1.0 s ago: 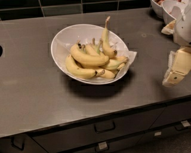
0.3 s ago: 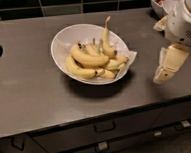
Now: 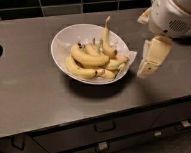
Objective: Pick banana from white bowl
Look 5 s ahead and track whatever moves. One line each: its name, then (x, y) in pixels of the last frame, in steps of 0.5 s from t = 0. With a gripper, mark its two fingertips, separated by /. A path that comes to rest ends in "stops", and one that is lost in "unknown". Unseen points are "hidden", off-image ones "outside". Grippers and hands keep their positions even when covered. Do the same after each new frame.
robot gripper: (141, 76)/(139, 21) (123, 68)/(123, 11) (115, 67)/(116, 13) (102, 66)/(106, 17) (89, 64)/(96, 20) (85, 66)/(93, 29) (82, 66)/(90, 35) (79, 65)/(87, 40) (76, 63)/(84, 44) (75, 64)/(83, 45) (76, 64)/(84, 47)

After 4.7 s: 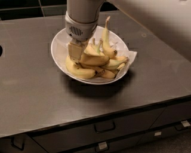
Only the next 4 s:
yellow banana: (88, 58) (88, 58) (88, 58) (89, 58) (89, 58) (91, 55) (93, 52) (95, 48) (96, 43)
robot gripper: (75, 64)/(83, 45) (77, 65)/(85, 48) (79, 66)/(85, 51) (80, 66)/(86, 54) (80, 66)/(85, 55) (84, 63)/(90, 52) (89, 61)/(94, 48) (94, 58)/(97, 44) (97, 55)/(98, 40)

